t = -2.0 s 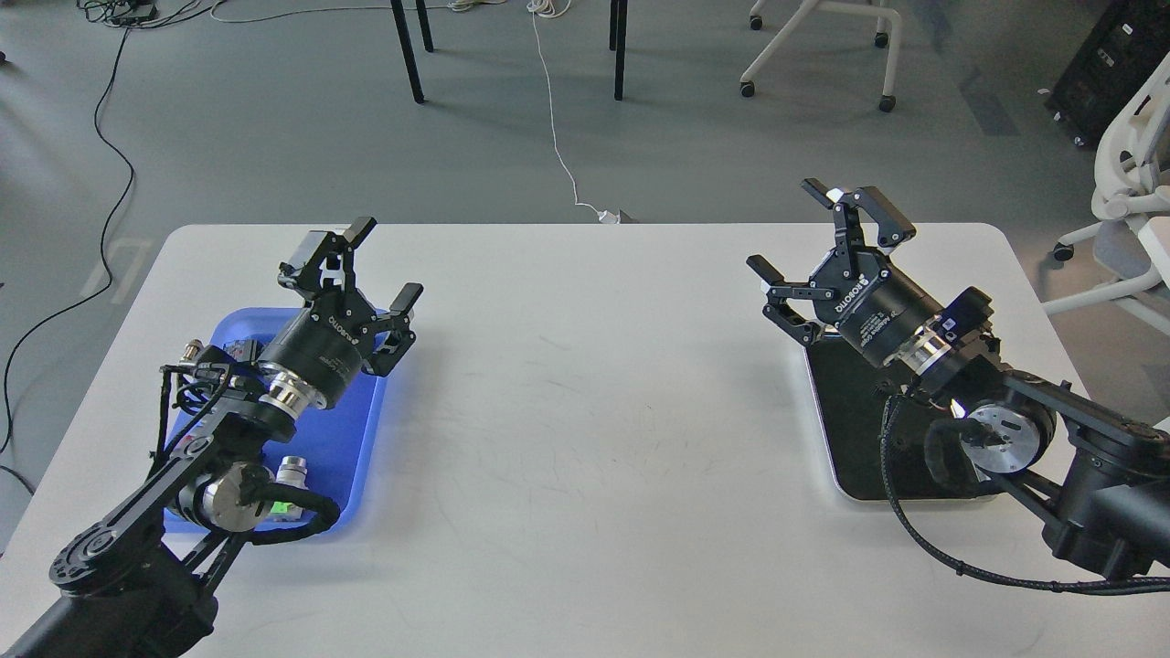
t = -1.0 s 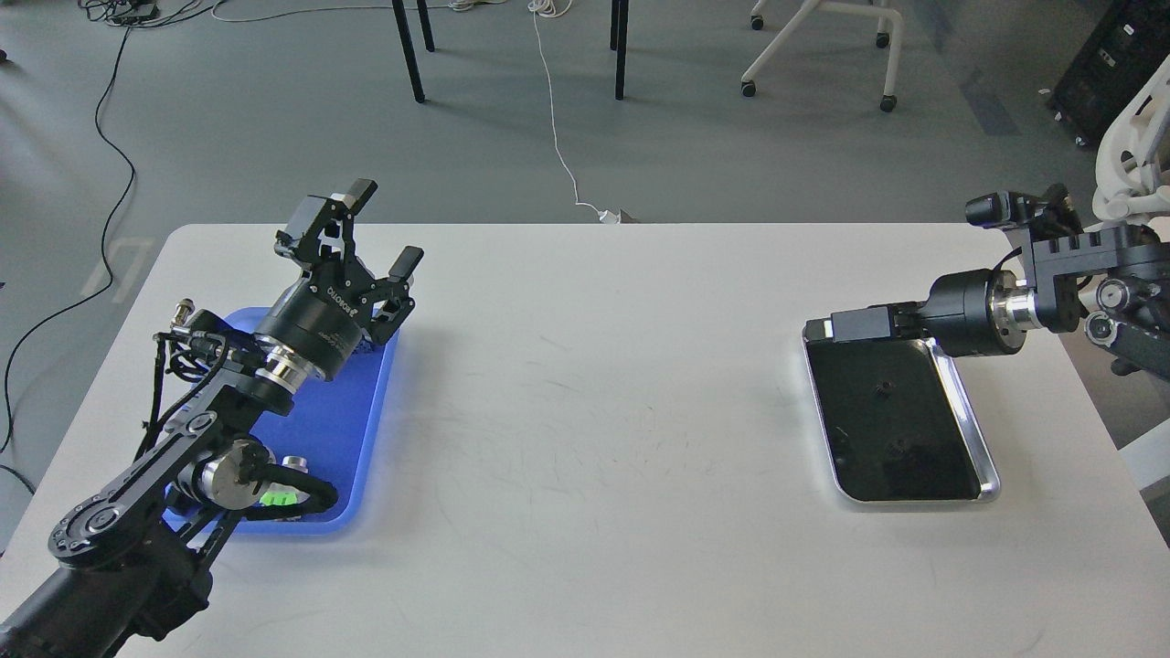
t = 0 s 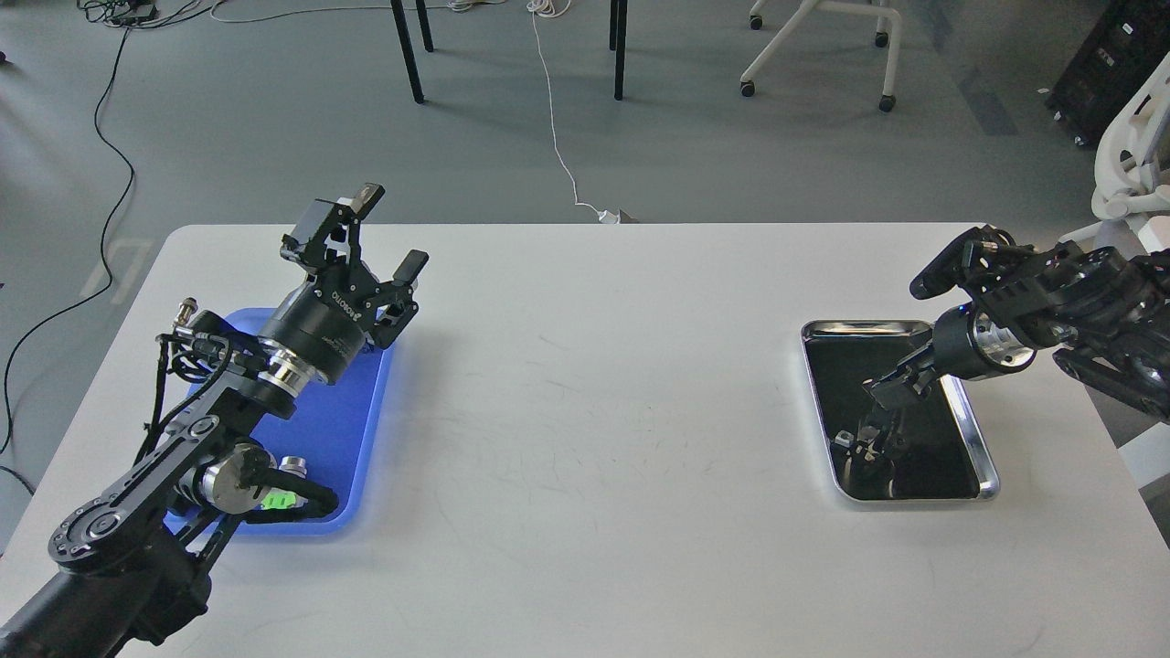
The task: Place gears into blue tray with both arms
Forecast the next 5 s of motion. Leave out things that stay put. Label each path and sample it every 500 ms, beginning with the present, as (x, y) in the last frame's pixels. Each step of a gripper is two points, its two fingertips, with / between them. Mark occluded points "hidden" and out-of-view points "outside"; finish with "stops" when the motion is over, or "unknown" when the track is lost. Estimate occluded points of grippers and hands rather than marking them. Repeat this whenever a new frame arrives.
robot's right gripper: (872, 391)/(912, 350) (872, 403)/(904, 370) (874, 404)/(897, 380) (880, 397)/(892, 385) (874, 386)/(885, 375) (800, 331)/(811, 321) (638, 380)/(646, 367) (636, 396)/(645, 384) (605, 440)/(617, 426) (592, 446)/(622, 410) (542, 383)/(590, 358)

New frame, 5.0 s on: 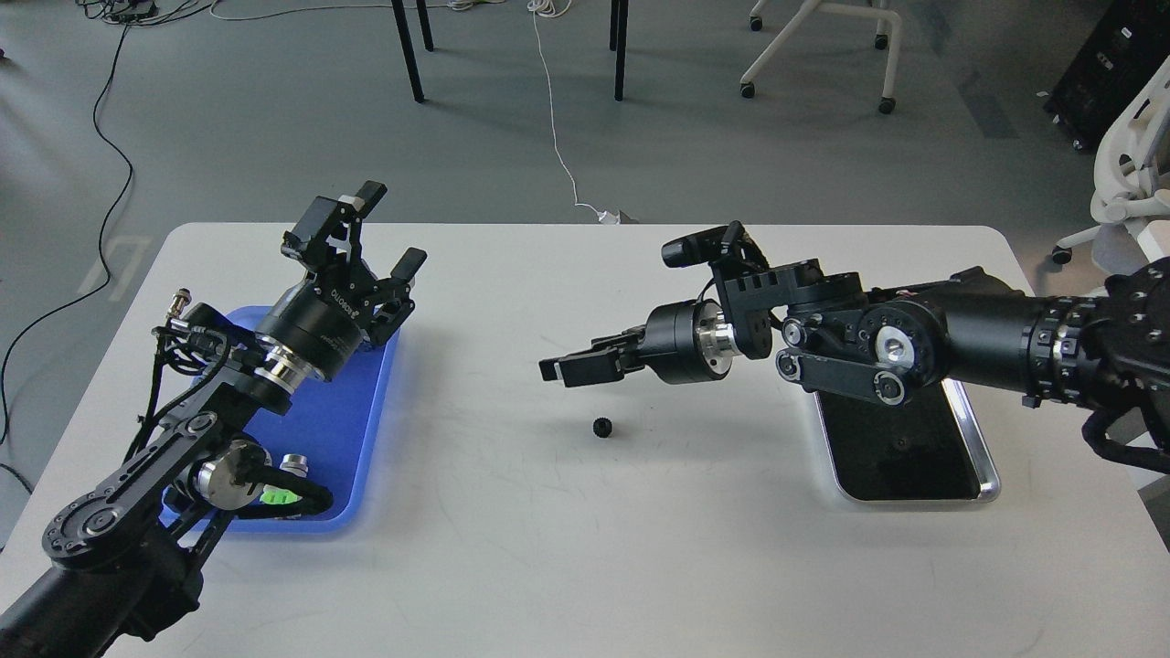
small black gear: (600, 428) (600, 428) hidden hidden (600, 428) (600, 428) (600, 428) hidden hidden hidden (285, 413)
robot's left gripper: (375, 188)/(417, 249) (494, 211)/(502, 258) (674, 408)/(636, 354) (630, 444)/(611, 392) (606, 453)/(591, 412) (600, 440)/(596, 427) (592, 427)/(587, 416) (430, 393)/(425, 382) (295, 411)/(286, 399) (297, 419)/(260, 380) (360, 321)/(308, 295)
robot's right gripper: (546, 376)/(594, 354) (738, 217)/(725, 283) (857, 211)/(804, 275) (869, 209)/(815, 272) (870, 209)/(815, 272) (869, 214)/(815, 277) (869, 215)/(815, 278) (857, 219)/(804, 282) stops

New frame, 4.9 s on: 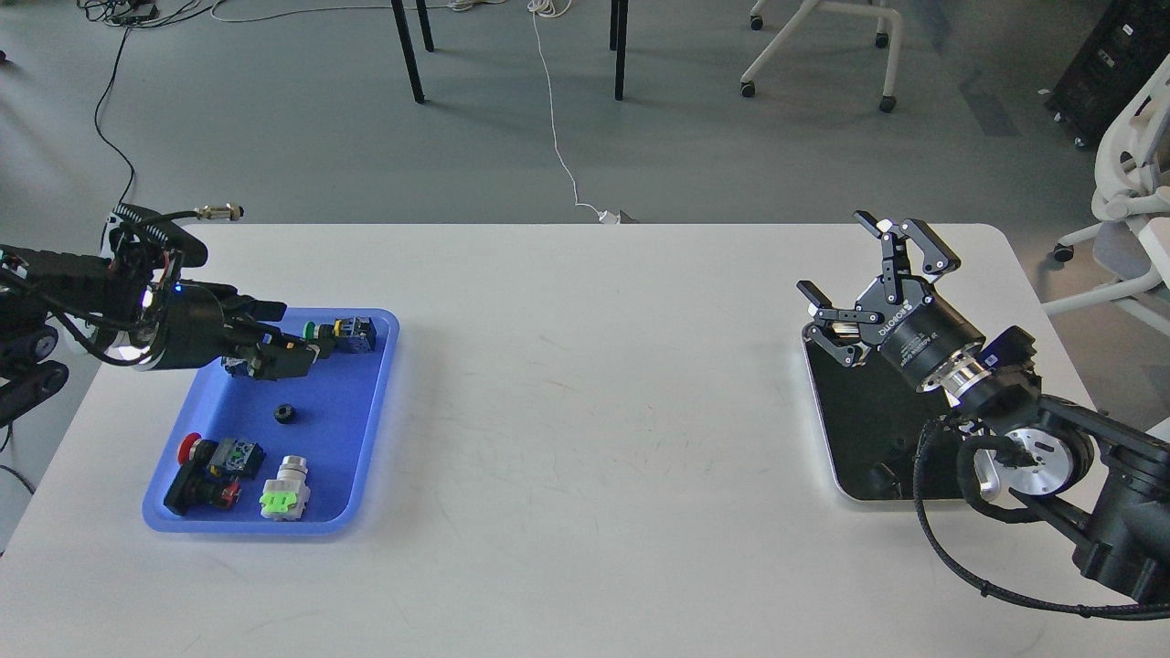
robot's left gripper: (331, 347)/(282, 313) (381, 165)/(386, 217) (338, 174)/(386, 234) (346, 179)/(393, 240) (347, 180)/(394, 241) (346, 180)/(393, 241) (347, 181)/(393, 242) stops
robot's right gripper: (856, 215)/(804, 279) (829, 235)/(808, 301) (861, 367)/(914, 356) (899, 435)/(943, 393) (877, 456)/(912, 418) (880, 461)/(898, 439) (887, 462)/(900, 448) (883, 451)/(896, 436) (789, 401)/(802, 386) (637, 431)/(650, 415) (608, 458)/(621, 440)

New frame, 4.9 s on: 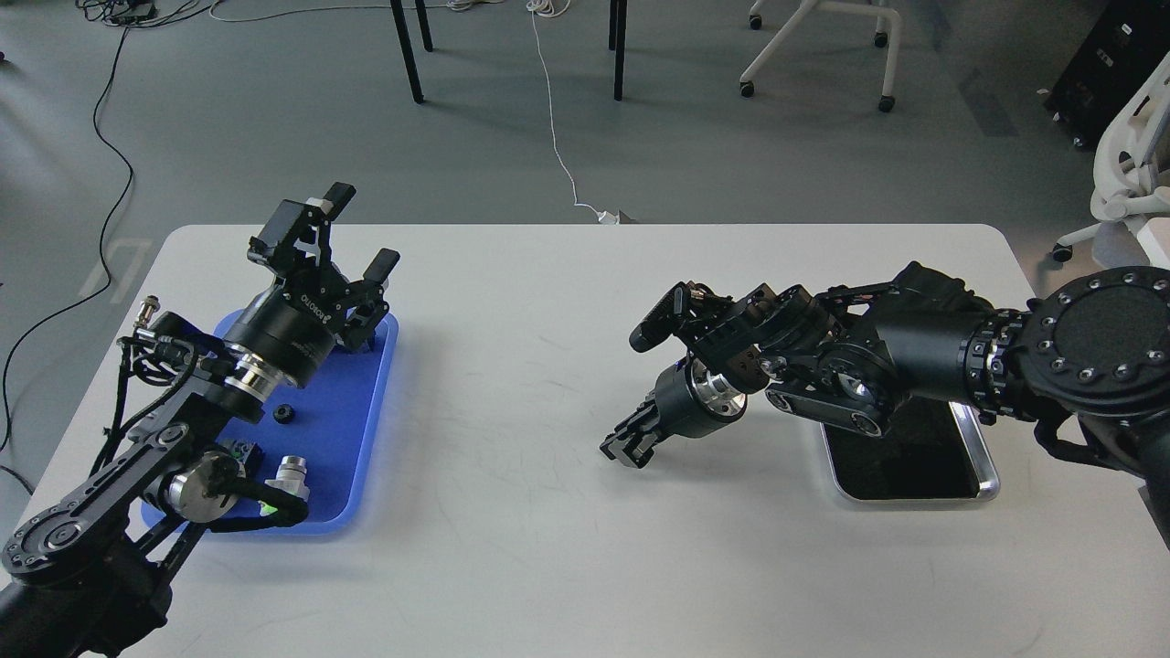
robot's left gripper: (344, 190)/(389, 250) (344, 190)/(389, 250) (340, 188)/(386, 249) (355, 183)/(385, 238) (636, 403)/(598, 355) (622, 458)/(602, 397) (615, 468)/(604, 430) (616, 454)/(614, 446) (565, 395)/(563, 386) (327, 367)/(321, 359) (331, 407)/(323, 397)
robot's right gripper: (608, 456)/(622, 439) (592, 462)/(623, 427) (609, 375)/(653, 337) (714, 199)/(721, 256) (886, 197)/(829, 258) (920, 183)/(857, 244) (928, 178)/(864, 240) (927, 180)/(863, 241) (918, 182)/(855, 244) (888, 189)/(827, 250) (889, 191)/(828, 252)

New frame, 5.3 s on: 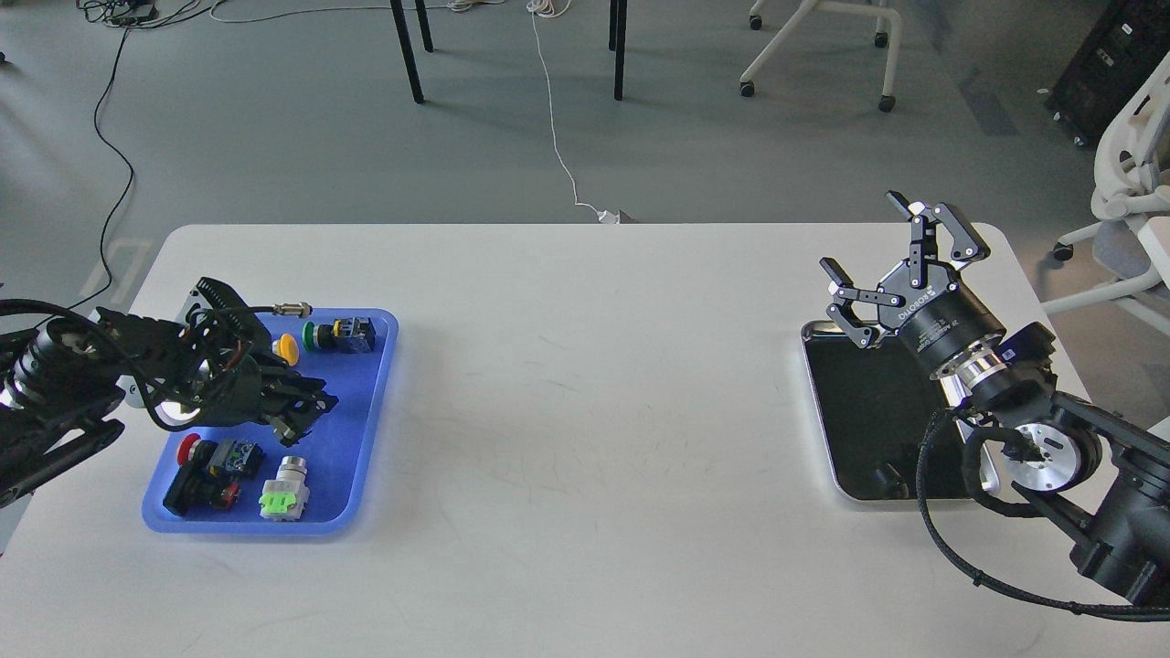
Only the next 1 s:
robot's left gripper: (336, 410)/(317, 386) (360, 352)/(311, 312) (381, 163)/(389, 218)

